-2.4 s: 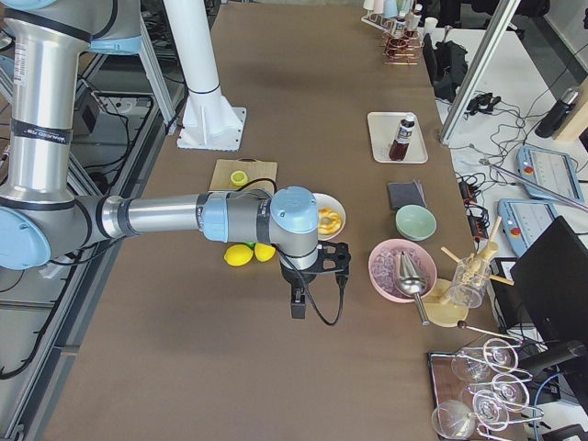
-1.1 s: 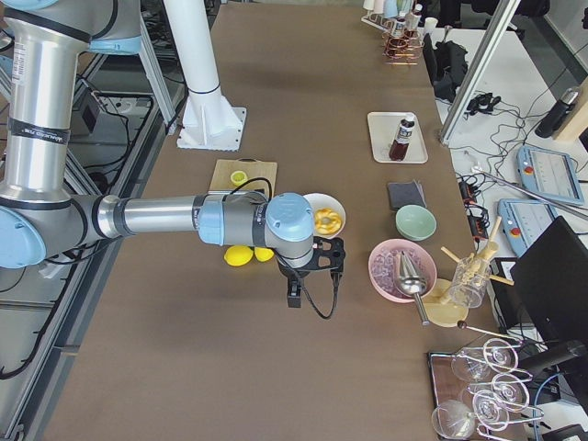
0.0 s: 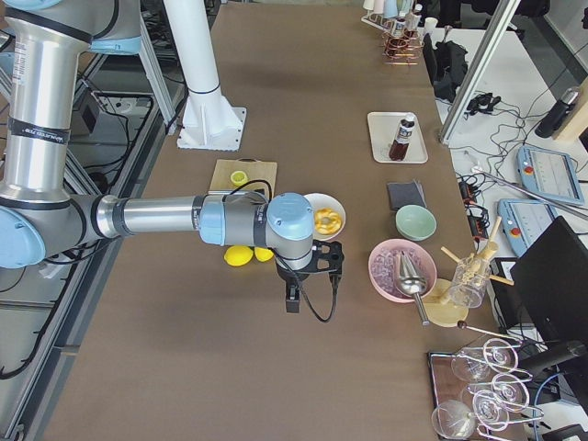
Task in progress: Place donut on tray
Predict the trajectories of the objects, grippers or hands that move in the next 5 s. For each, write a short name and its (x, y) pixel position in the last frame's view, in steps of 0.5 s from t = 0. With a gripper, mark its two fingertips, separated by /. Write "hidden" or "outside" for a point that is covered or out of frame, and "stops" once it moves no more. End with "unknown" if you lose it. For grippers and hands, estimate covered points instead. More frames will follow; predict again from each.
white plate: (322, 216) (322, 216) (322, 216) (322, 216) (321, 217) (321, 219) (323, 214) (325, 207) (328, 194) (330, 159) (332, 124)
golden twisted donut: (327, 220) (327, 220) (327, 220) (327, 220) (328, 222) (329, 223) (331, 217) (333, 211) (335, 198) (336, 163) (337, 128)
left gripper: (292, 312)/(292, 305) (296, 310)/(296, 302) (300, 293)/(300, 285) (305, 269)/(305, 261) (312, 258)/(312, 250) (319, 250)/(319, 242) (320, 241)/(320, 235) (320, 233)/(320, 227) (320, 217)/(320, 213) (321, 180)/(321, 175) (323, 142)/(323, 138)

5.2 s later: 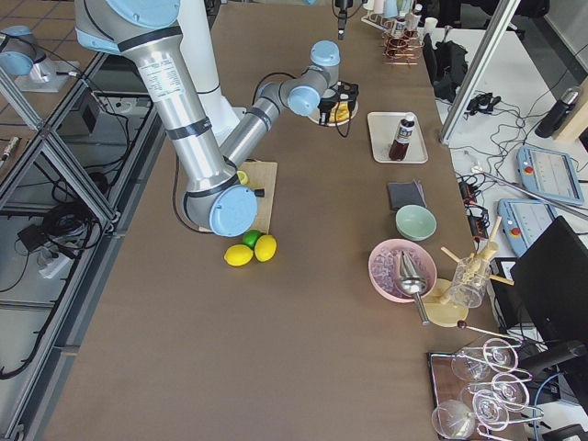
white plate: (333, 108) (329, 99) (326, 90) (323, 83) (323, 83) (330, 87) (358, 94) (392, 102) (404, 115) (403, 122) (400, 125)
golden twisted donut: (338, 112) (336, 102) (333, 93) (332, 86) (332, 85) (332, 92) (359, 100) (394, 108) (408, 121) (408, 128) (406, 130)
left gripper: (323, 125)/(323, 121) (321, 115)/(321, 112) (319, 106)/(319, 102) (317, 99)/(317, 95) (316, 98)/(315, 94) (316, 101)/(312, 96) (316, 103)/(311, 99) (313, 112)/(308, 107) (312, 126)/(307, 121) (316, 147)/(313, 142) (323, 171)/(322, 165)
right gripper: (341, 40)/(341, 36) (336, 51)/(336, 47) (332, 63)/(332, 58) (329, 71)/(329, 66) (328, 71)/(328, 67) (331, 73)/(331, 70) (354, 81)/(354, 77) (381, 90)/(380, 87) (390, 105)/(389, 101) (391, 111)/(388, 107) (390, 113)/(386, 110)

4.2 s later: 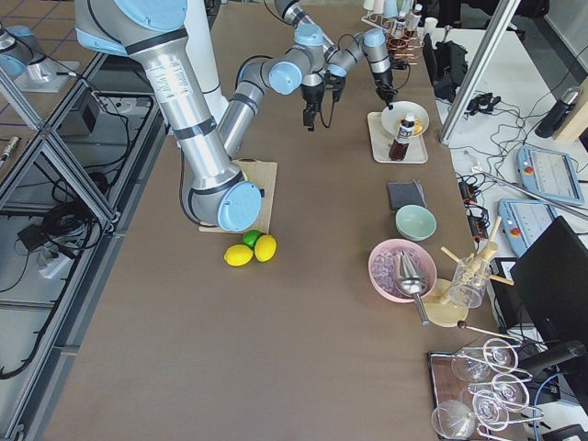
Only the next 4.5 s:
left gripper: (311, 130)/(307, 126) (318, 154)/(316, 149) (325, 178)/(324, 172) (335, 204)/(336, 199) (346, 232)/(350, 228) (357, 260)/(364, 257) (356, 269)/(362, 266) (352, 275)/(358, 272) stops

